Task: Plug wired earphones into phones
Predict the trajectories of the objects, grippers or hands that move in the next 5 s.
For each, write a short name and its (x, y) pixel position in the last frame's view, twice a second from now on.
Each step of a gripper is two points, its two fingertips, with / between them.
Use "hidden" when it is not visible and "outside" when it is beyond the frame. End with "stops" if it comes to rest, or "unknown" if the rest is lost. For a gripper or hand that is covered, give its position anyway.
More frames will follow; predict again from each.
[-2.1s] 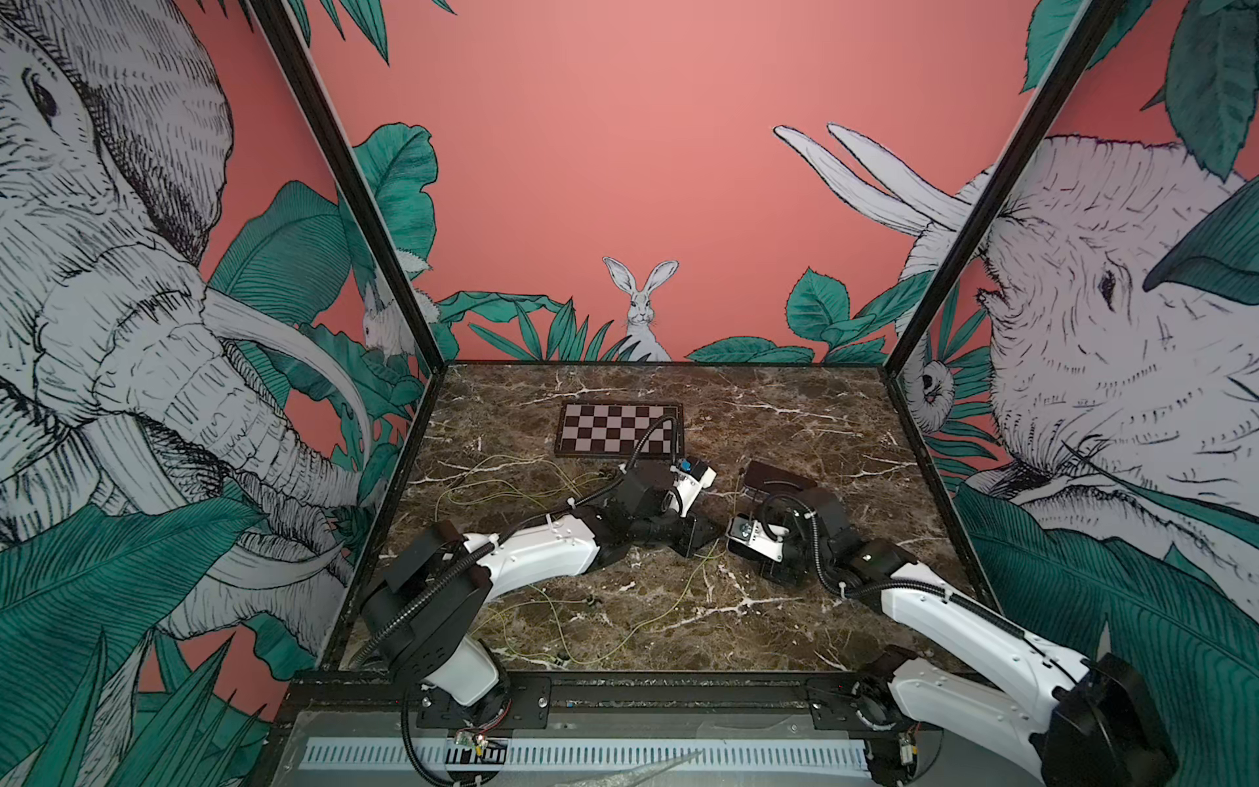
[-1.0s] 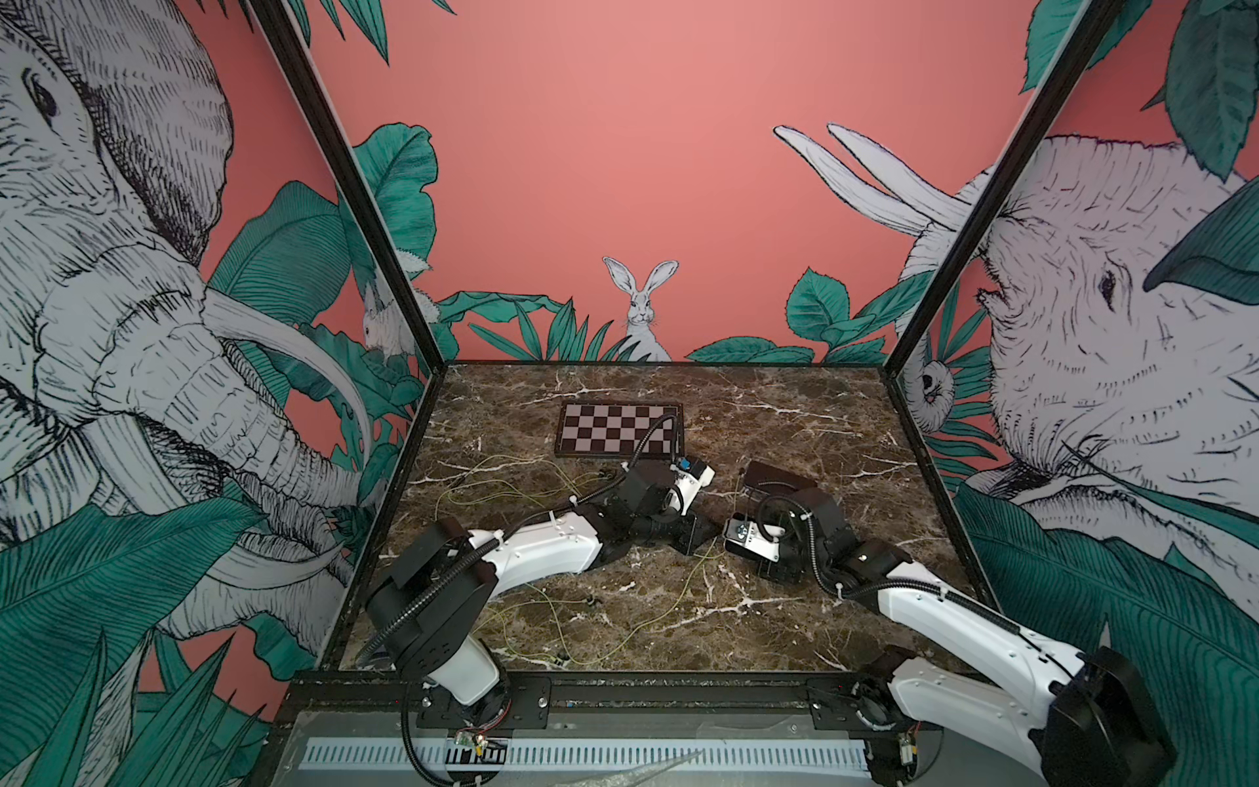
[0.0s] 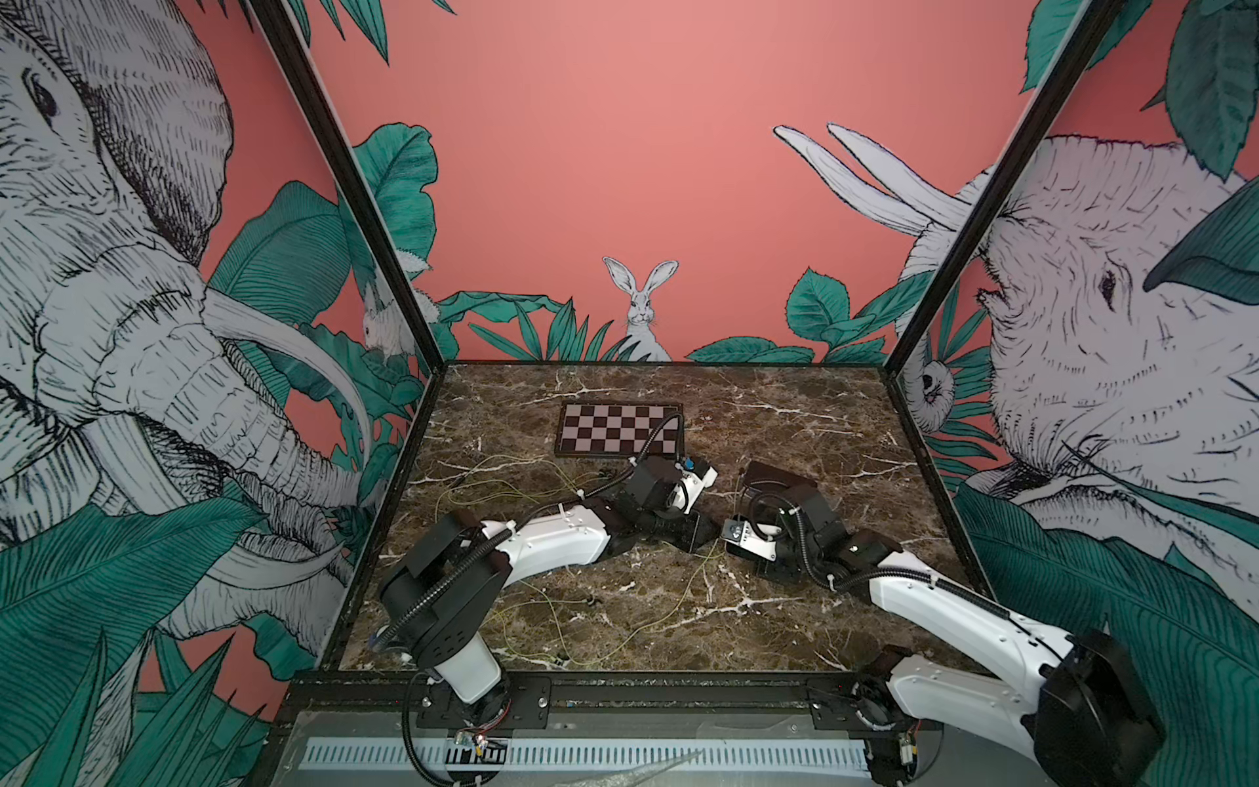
left gripper: (718, 537)/(722, 531) (718, 540)/(722, 535) (720, 546)/(724, 540) (720, 549)/(724, 543) (720, 552)/(724, 546) (721, 556)/(725, 550) (725, 561)/(729, 555) stops
right gripper: (728, 547)/(732, 539) (728, 550)/(732, 542) (728, 554)/(732, 546) (728, 556)/(732, 549) (728, 558)/(732, 550) (728, 560)/(732, 552) (732, 566)/(736, 559) (737, 573)/(741, 565) stops

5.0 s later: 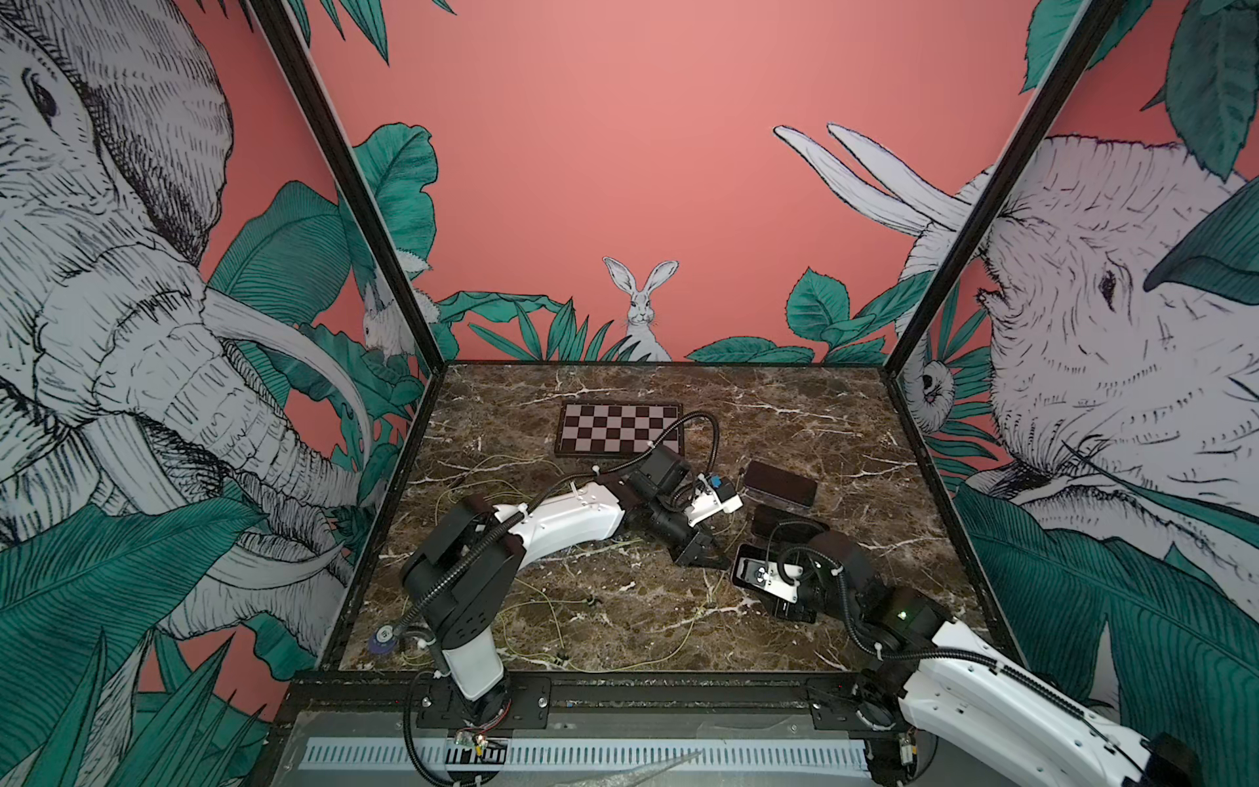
left gripper: (724, 569)/(728, 563) (722, 563)/(726, 557) (719, 558)/(723, 552) (717, 555)/(721, 549) (716, 553)/(720, 547) (715, 554)/(719, 548) (715, 557)/(719, 551) (718, 561)/(722, 555) (721, 554)/(727, 546) (689, 534)/(703, 518) (636, 516)/(656, 502)
right gripper: (740, 580)/(744, 573) (738, 578)/(742, 571) (734, 572)/(738, 564) (730, 568)/(734, 560) (727, 566)/(731, 558) (723, 565)/(727, 557) (723, 567)/(727, 559) (726, 572)/(730, 564) (727, 570)/(731, 562) (732, 576)/(738, 565) (742, 562)/(753, 548)

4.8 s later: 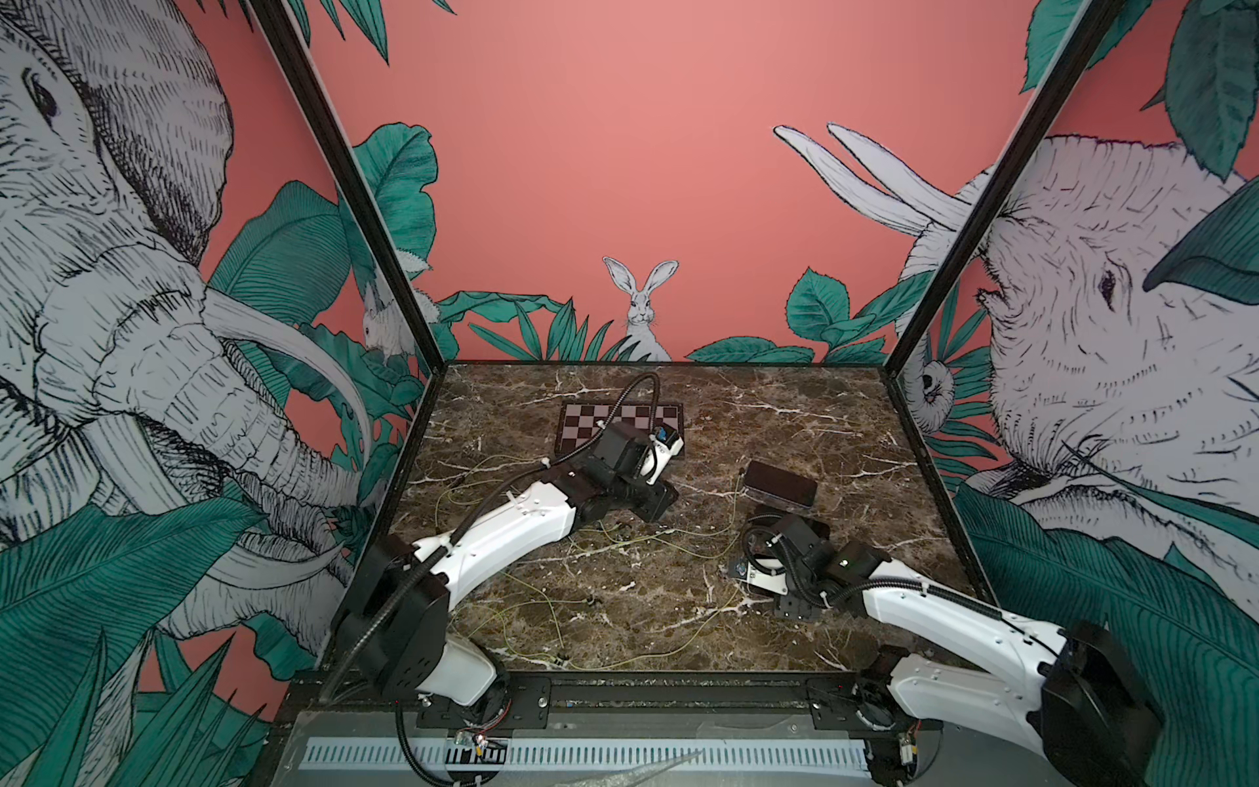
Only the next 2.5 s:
left gripper: (657, 519)/(677, 498) (604, 512)/(626, 510) (505, 500)/(539, 499) (493, 512)/(528, 512) (506, 501)/(543, 501) (502, 490)/(539, 490)
right gripper: (738, 586)/(746, 571) (749, 525)/(763, 514) (801, 515)/(831, 511) (814, 516)/(847, 515) (817, 504)/(853, 504) (814, 494)/(850, 494)

